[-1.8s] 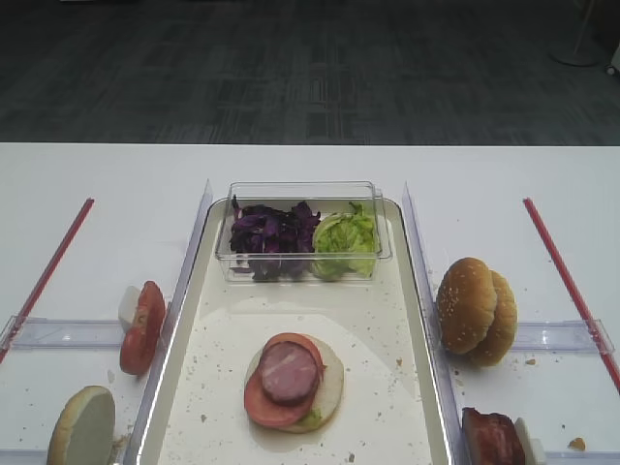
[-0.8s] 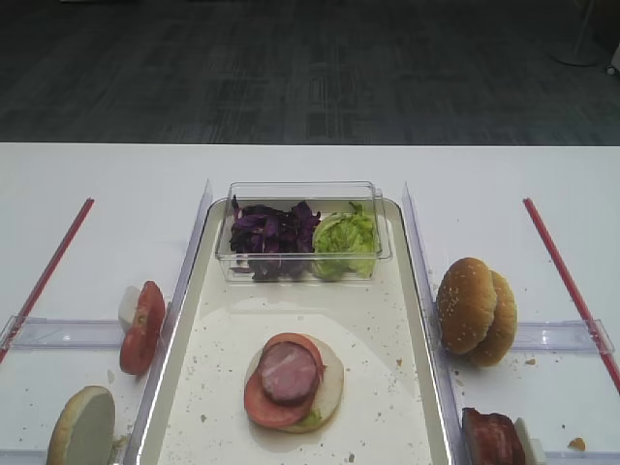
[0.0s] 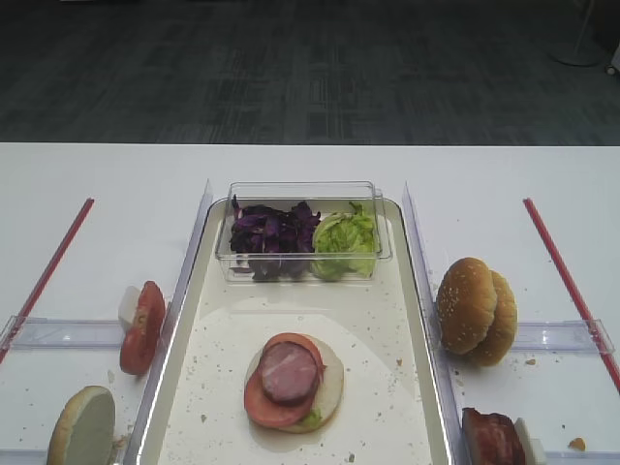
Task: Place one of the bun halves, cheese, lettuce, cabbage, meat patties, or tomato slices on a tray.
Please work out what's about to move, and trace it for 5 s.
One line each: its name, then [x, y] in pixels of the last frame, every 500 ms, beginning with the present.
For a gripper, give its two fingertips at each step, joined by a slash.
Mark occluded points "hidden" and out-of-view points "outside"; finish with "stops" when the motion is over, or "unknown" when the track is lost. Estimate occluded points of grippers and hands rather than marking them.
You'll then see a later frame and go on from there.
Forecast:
robot's left gripper: outside outside outside outside [16, 230]/[70, 225] [35, 216]/[87, 211] [140, 220]/[187, 224] [230, 226]/[274, 239] [252, 216]/[291, 228] [257, 232]/[289, 242] [263, 237]/[287, 245]

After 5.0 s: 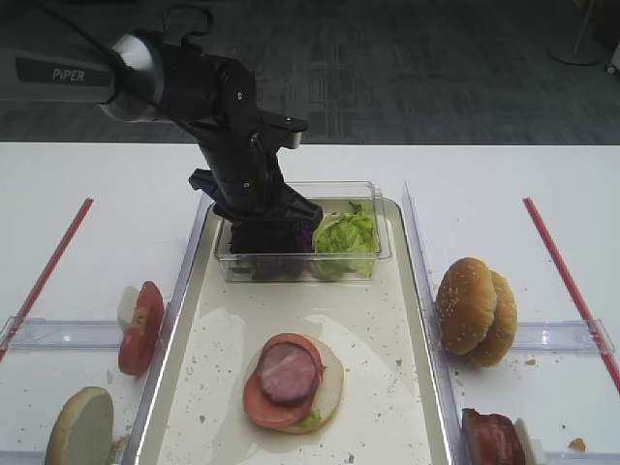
purple cabbage strip: hidden hidden [250, 232] [242, 203] [231, 229] [219, 271] [234, 317] [262, 357] [267, 376] [270, 381] [273, 381]
robot's left gripper: [263, 237]/[287, 245] [276, 240]/[277, 240] [271, 233]/[271, 233] [260, 187]/[261, 187] [244, 202]/[244, 202] [217, 266]/[217, 266] [258, 302]/[258, 302] [287, 344]/[287, 344] [297, 364]/[297, 364] [296, 375]/[297, 376] [277, 360]/[316, 393]

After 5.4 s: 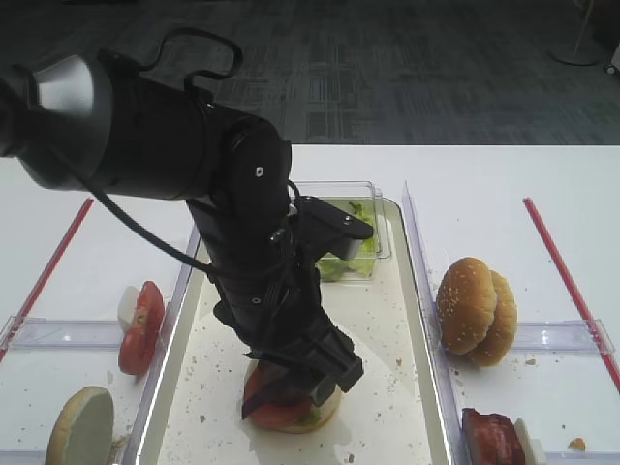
robot's left gripper: [276, 360]/[319, 396] [279, 368]/[315, 398] [277, 367]/[317, 399] [271, 341]/[314, 377] [286, 296]/[333, 328] [265, 277]/[311, 305] [58, 205]/[109, 212] outside/[50, 208] outside/[30, 230] outside outside

